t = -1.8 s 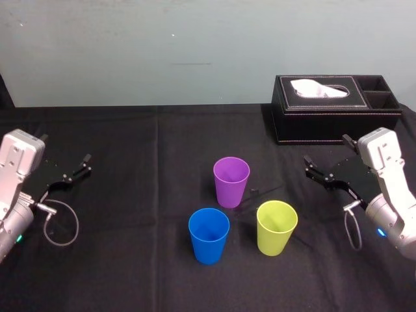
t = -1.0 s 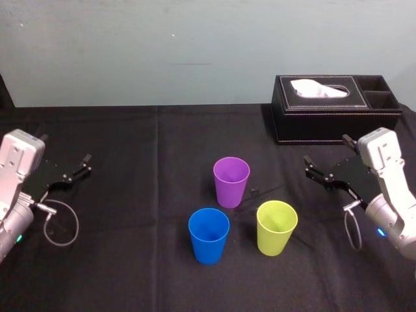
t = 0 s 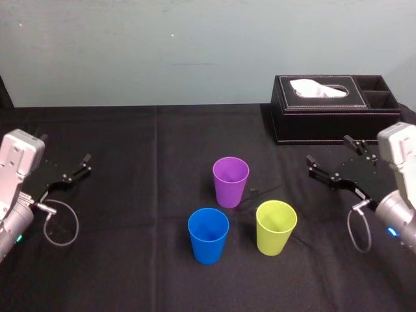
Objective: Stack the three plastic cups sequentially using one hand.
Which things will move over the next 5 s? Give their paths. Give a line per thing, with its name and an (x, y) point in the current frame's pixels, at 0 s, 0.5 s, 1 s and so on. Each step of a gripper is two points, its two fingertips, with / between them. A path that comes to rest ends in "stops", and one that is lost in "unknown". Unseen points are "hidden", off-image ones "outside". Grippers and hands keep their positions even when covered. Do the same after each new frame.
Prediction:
robot's right gripper: (308, 154)/(342, 137) (323, 170)/(356, 150) (317, 207)/(347, 179) (302, 230)/(330, 199) (292, 243)/(318, 211) (286, 251)/(310, 219) (281, 250)/(306, 219) (271, 247)/(296, 216) (266, 240)/(292, 211) (257, 236)/(283, 207) (257, 234)/(281, 207)

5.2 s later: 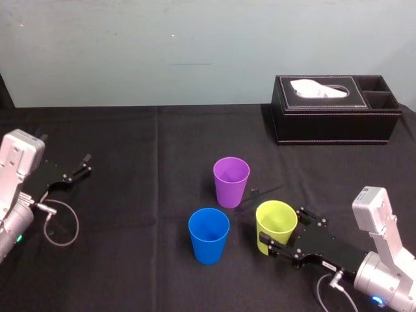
lime green plastic cup: (276, 228) (276, 227) (276, 203) (277, 179) (273, 158) (253, 150) (240, 151) (235, 152) (233, 153) (232, 155) (231, 164)
robot's right gripper: (258, 232)/(279, 209) (259, 231)/(278, 210) (265, 221)/(284, 200) (271, 188)/(293, 168) (254, 158)/(278, 138) (235, 151)/(258, 132) (221, 152)/(244, 133) (218, 154)/(240, 135) (216, 154)/(238, 135) (216, 155)/(238, 137) (215, 160)/(236, 142)

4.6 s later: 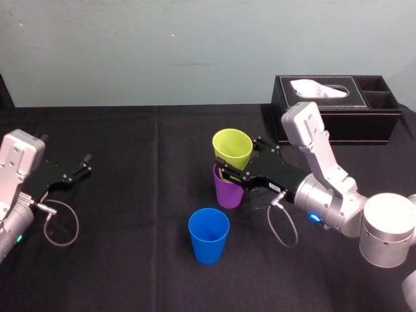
lime green plastic cup: (232, 156) (231, 166) (230, 177) stops
robot's right gripper: (216, 157)/(237, 138) (215, 160)/(236, 142) (211, 163)/(241, 139) (211, 163)/(241, 139) (225, 165)/(255, 137) (239, 215)/(264, 181) (230, 249)/(252, 212) (216, 258)/(236, 222) (209, 262)/(227, 226) (205, 257)/(224, 221) (201, 250)/(220, 215)

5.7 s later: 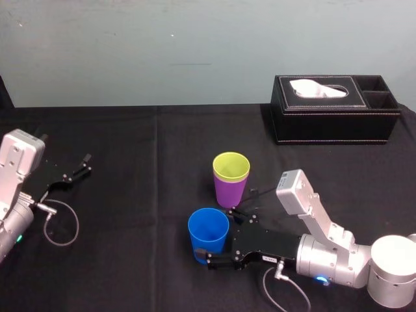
blue plastic cup: (209, 235) (208, 236) (207, 236) (210, 231) (228, 195) (242, 157) (239, 148) (235, 141) (233, 144) (231, 151) (230, 159)
robot's right gripper: (192, 249)/(211, 214) (192, 247)/(208, 216) (194, 244)/(207, 218) (196, 239)/(210, 214) (212, 201)/(230, 176) (225, 161)/(245, 139) (222, 146)/(243, 127) (219, 143)/(239, 126) (217, 145)/(238, 128) (214, 153)/(234, 136) (214, 159)/(234, 142)

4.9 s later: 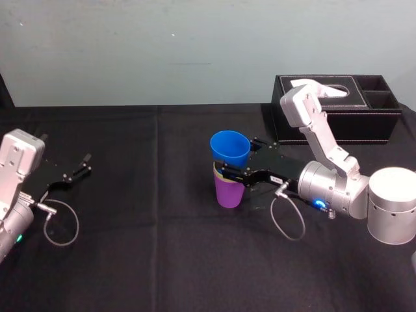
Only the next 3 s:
blue plastic cup: (230, 156) (231, 171) stops
robot's right gripper: (214, 159)/(234, 142) (212, 161)/(237, 139) (211, 162)/(238, 138) (225, 148)/(254, 124) (279, 134)/(312, 113) (307, 150)/(341, 131) (307, 149)/(341, 130)

